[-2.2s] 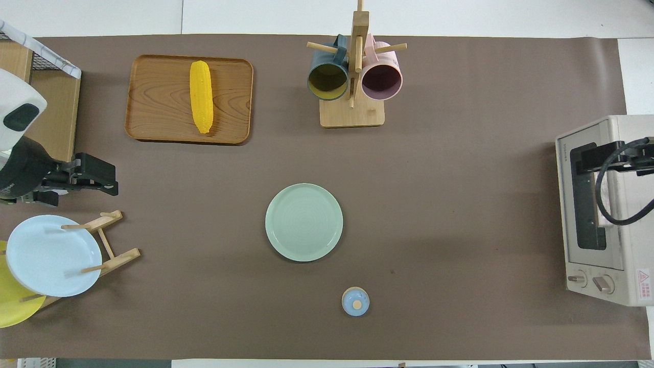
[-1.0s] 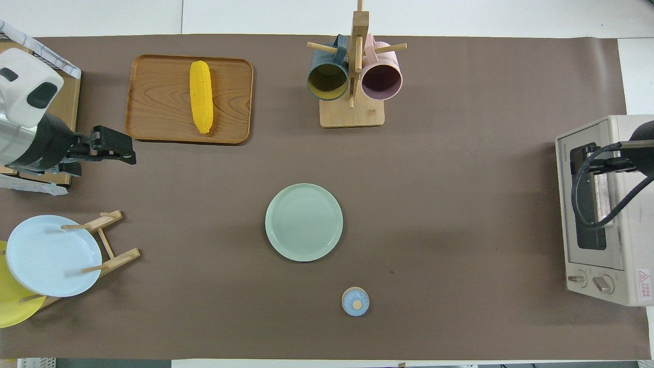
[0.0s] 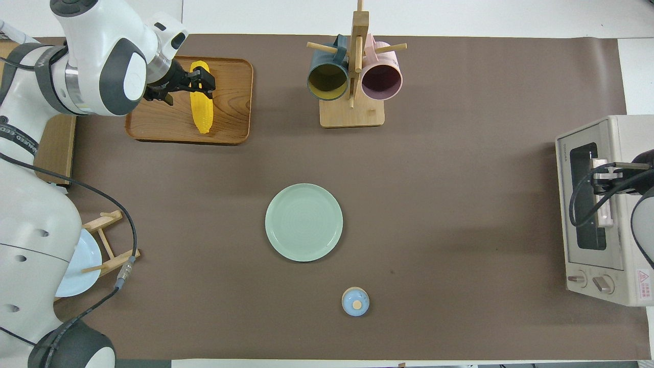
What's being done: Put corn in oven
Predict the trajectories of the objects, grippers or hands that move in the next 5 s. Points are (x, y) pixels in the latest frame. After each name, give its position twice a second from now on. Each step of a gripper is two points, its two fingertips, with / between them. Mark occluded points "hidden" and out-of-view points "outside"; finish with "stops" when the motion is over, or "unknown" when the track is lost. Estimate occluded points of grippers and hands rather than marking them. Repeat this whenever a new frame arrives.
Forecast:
yellow corn cob: (201, 96) (201, 96) (201, 96) (201, 96) (202, 96) (194, 112) (237, 168) (286, 214) (299, 230) stops
oven door with glass window: (588, 194) (588, 194) (586, 194) (570, 195) (547, 197) (534, 199) stops
robot's left gripper: (206, 91)/(170, 97) (214, 92)/(180, 97) (216, 91)/(183, 96) (216, 90)/(184, 94) (211, 91)/(192, 94) (200, 94)/(179, 100) (248, 167)/(223, 173) (302, 205)/(279, 207) (314, 223)/(293, 224) (315, 225)/(294, 225) (321, 220)/(285, 222)
robot's right gripper: (600, 189)/(600, 189) (608, 194)/(607, 194) (607, 199)/(607, 199) (577, 193)/(577, 193) (514, 184)/(514, 184) (496, 186)/(495, 186) (491, 191)/(491, 191) (474, 187)/(474, 187) (487, 186)/(464, 184) (492, 187)/(456, 184) (490, 188)/(453, 185)

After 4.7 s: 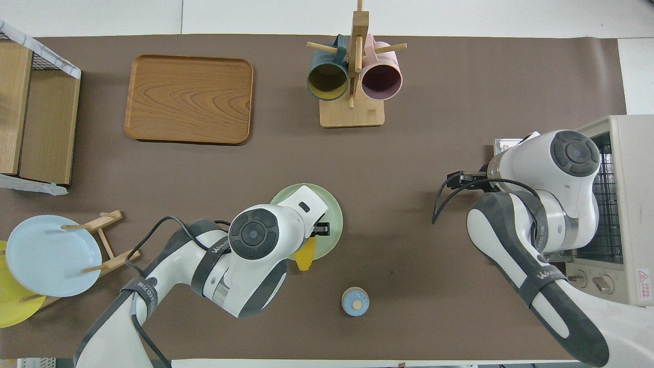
robot's left gripper: (318, 224)/(291, 224) (314, 212)/(276, 214) (230, 168)/(185, 177) (140, 175)/(89, 183) (132, 208)/(79, 215) (125, 175)/(71, 183) (125, 174)/(71, 179) (115, 172)/(60, 174) stops
robot's right gripper: (490, 187)/(453, 184) (489, 187)/(452, 184) (437, 177)/(394, 177) (378, 188)/(334, 189) (325, 210)/(285, 208) (303, 213)/(264, 211) (294, 220)/(255, 219) (287, 220)/(250, 222) (284, 219)/(249, 221) (282, 222)/(264, 222) (274, 223)/(268, 223)

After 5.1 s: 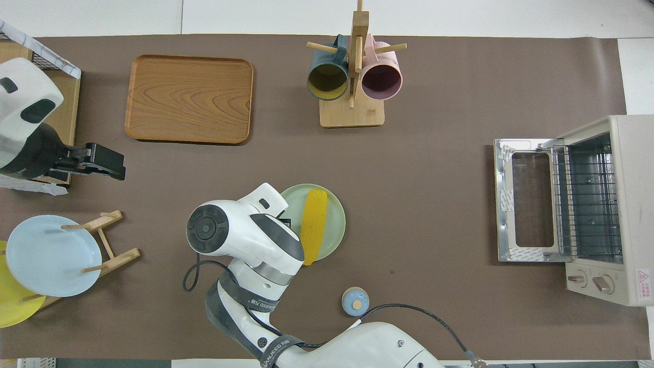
yellow corn cob: (313, 225) (361, 212) (466, 209) (548, 214) (596, 208) hidden hidden hidden hidden hidden hidden
light green plate: (308, 223) (341, 210) hidden (536, 212) (587, 206) hidden hidden hidden (604, 204) hidden hidden
robot's right gripper: (274, 223)/(269, 223) (308, 209)/(307, 209) (403, 201)/(401, 202) (481, 205)/(480, 205) (538, 200)/(536, 200) (546, 200)/(545, 200) (561, 203)/(560, 203) (566, 206)/(564, 206) (567, 209)/(553, 211) (548, 198)/(523, 202) (488, 190)/(488, 190)

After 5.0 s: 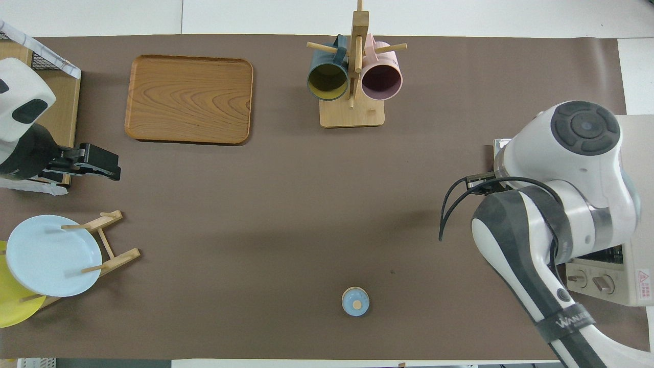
oven door with glass window: (530, 200) (530, 200) (530, 200) (531, 200) hidden (568, 195) (576, 195) (583, 194) stops
robot's right gripper: (488, 190)/(488, 190) (477, 197)/(477, 197) (489, 195)/(489, 195) (491, 195)/(491, 196) (514, 191)/(514, 191) (564, 193)/(563, 193) (589, 194)/(588, 194) (600, 202)/(598, 202) (608, 188)/(577, 189) (619, 172)/(565, 176) (620, 162)/(565, 167)

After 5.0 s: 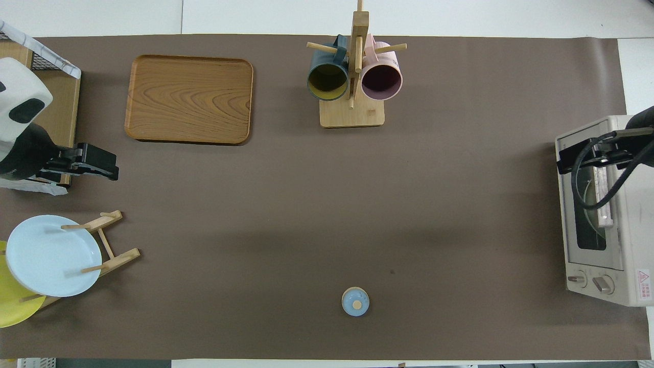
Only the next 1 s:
robot's right gripper: (620, 162)/(565, 167) (631, 161)/(575, 165) (635, 162)/(578, 165)

